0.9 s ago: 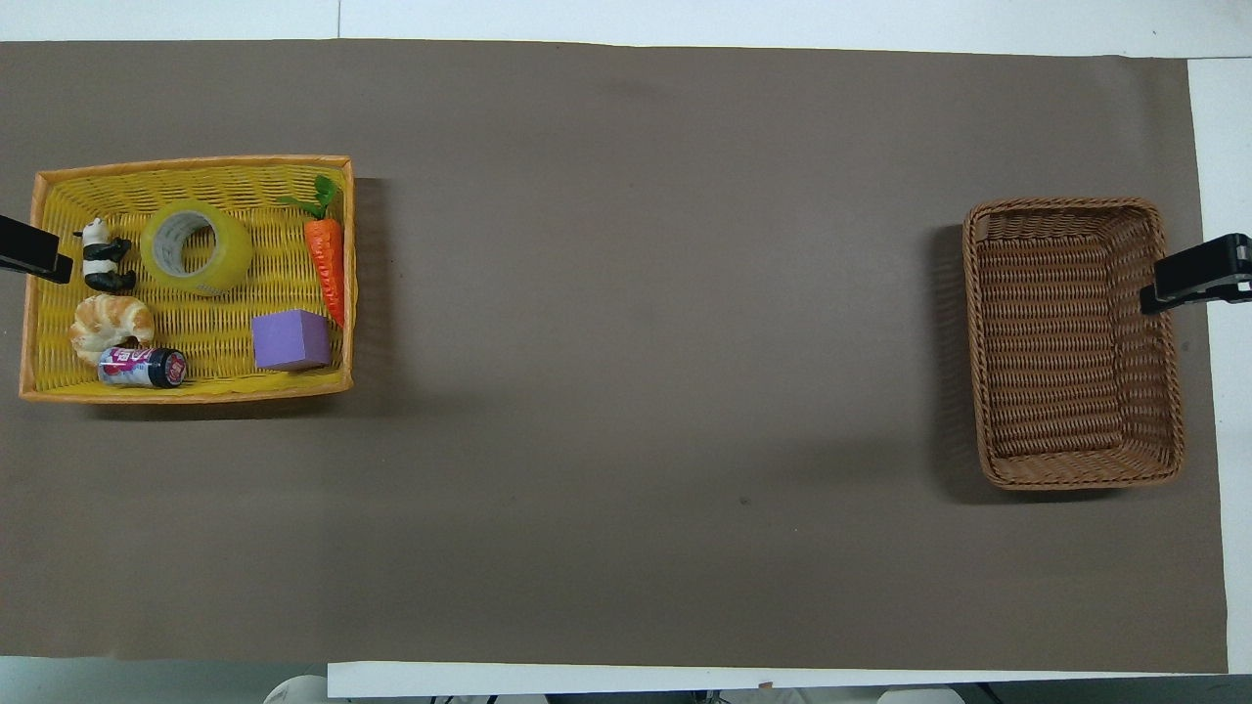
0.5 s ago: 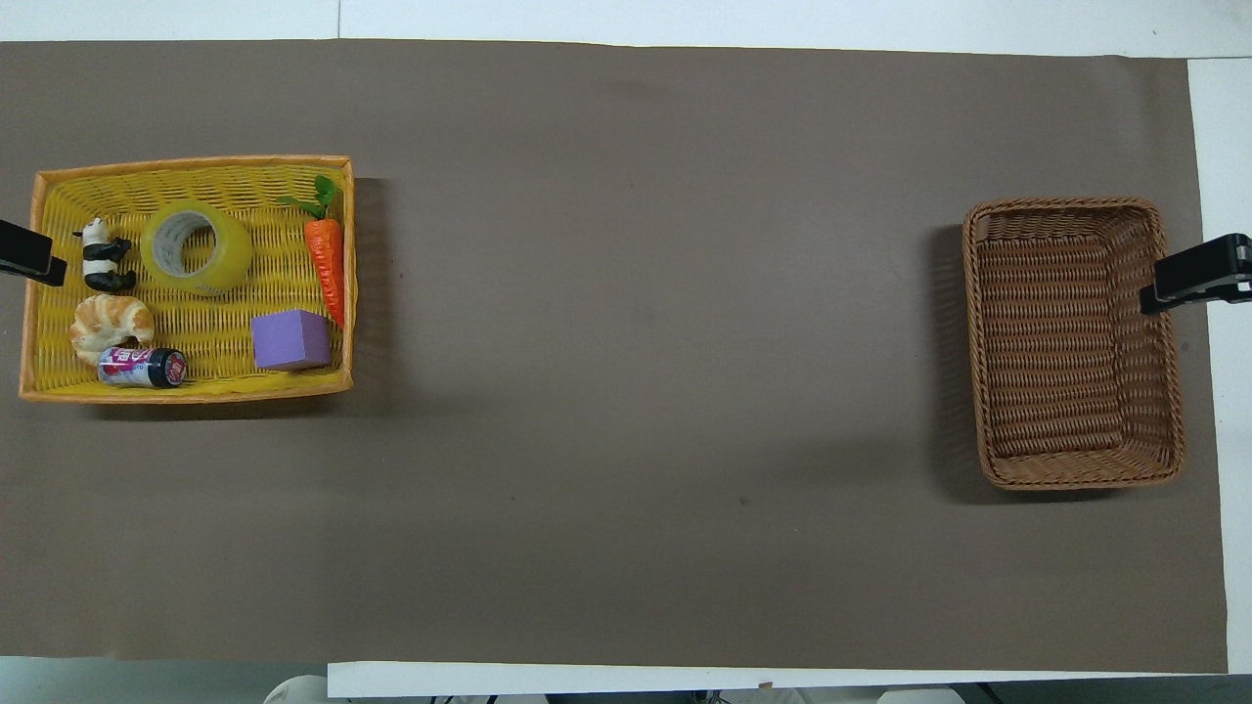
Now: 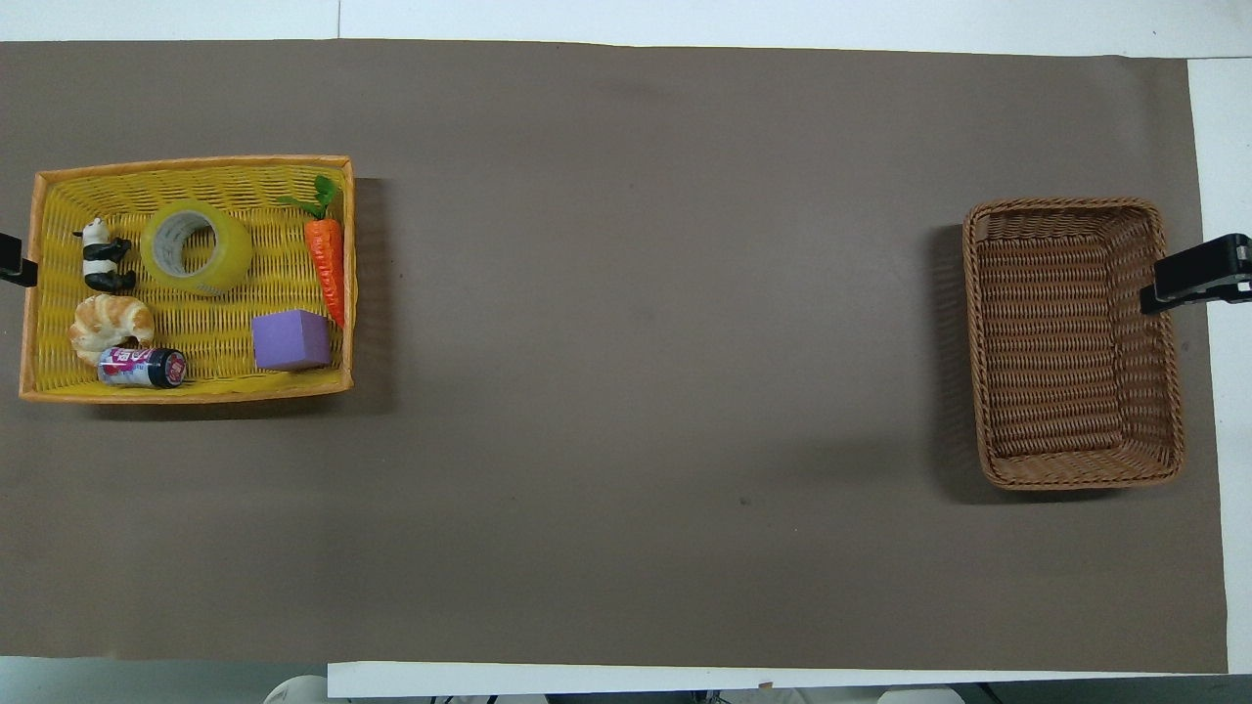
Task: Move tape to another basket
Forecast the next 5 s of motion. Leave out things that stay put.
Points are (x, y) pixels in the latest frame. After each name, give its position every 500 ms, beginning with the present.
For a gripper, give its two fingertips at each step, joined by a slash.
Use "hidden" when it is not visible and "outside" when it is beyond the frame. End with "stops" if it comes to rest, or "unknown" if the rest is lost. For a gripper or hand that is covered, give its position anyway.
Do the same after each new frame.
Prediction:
yellow tape roll: (198, 248) (198, 248) (198, 248) (199, 251) (240, 246) (373, 197) (473, 170) (500, 184) (508, 194) (539, 222) (558, 238)
robot's left gripper: (19, 270)/outside (119, 240)/(44, 246) (154, 237)/(96, 243) (197, 265)/(149, 269) (173, 258)/(157, 261) (283, 184)/(267, 191) (452, 191)/(436, 199) (471, 205)/(454, 213) (474, 211)/(457, 219) (521, 246)/(503, 252) (525, 252)/(507, 258)
robot's right gripper: outside/(1149, 301) outside/(1149, 301) outside/(1149, 301) outside/(1149, 301) outside/(1149, 301) outside/(1147, 301) (1128, 287)/(1038, 289) (851, 241)/(810, 214) (675, 215)/(647, 172) (596, 219)/(560, 172) (594, 226)/(560, 177)

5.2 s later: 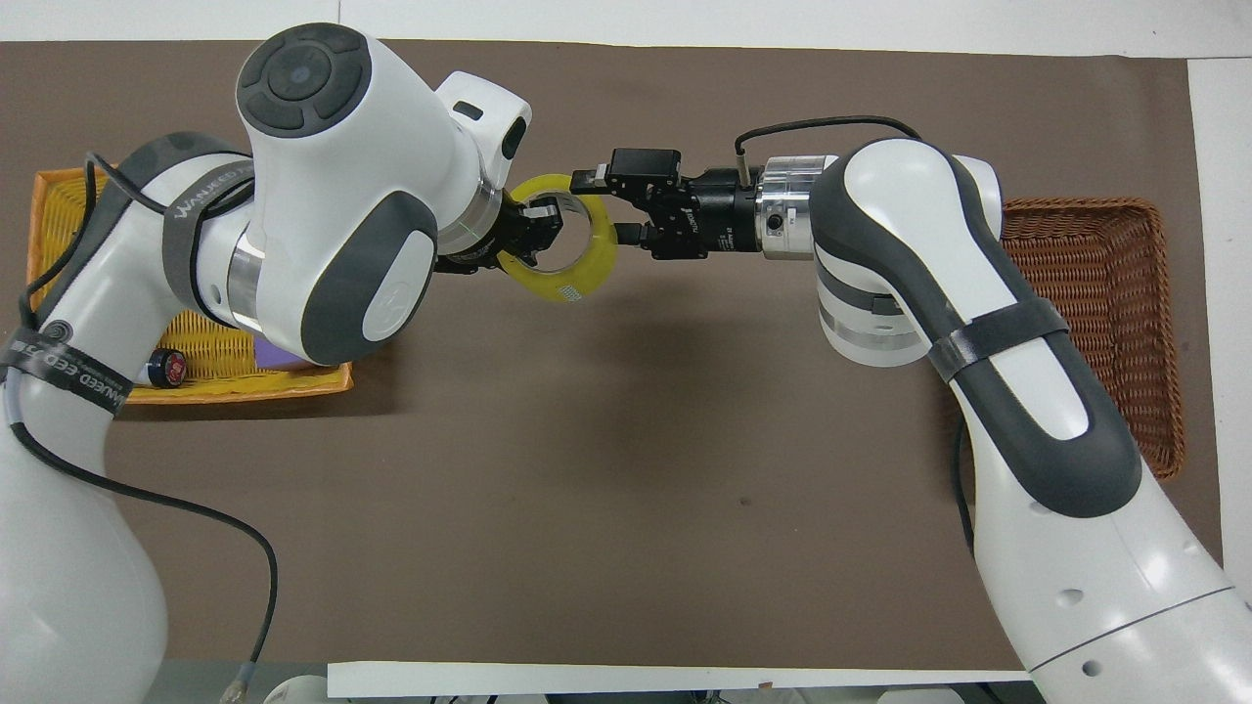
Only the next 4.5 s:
yellow tape roll: (560, 239) (558, 242) (564, 236) (612, 238) (889, 275) (1068, 331) (1075, 351) (1078, 338) stops
robot's left gripper: (525, 252)/(507, 258) (526, 258)/(508, 264) (534, 254)/(502, 265) (401, 188)/(311, 227) (60, 169)/outside outside outside outside outside outside
robot's right gripper: (604, 231)/(574, 183) (595, 234)/(576, 207) (600, 235)/(581, 209) (678, 238)/(660, 218) (972, 244)/(965, 234) (1137, 331)/(1134, 335) (1091, 342)/(1086, 348) (1131, 317)/(1107, 334) (1250, 269)/(1187, 301) outside/(1167, 331)

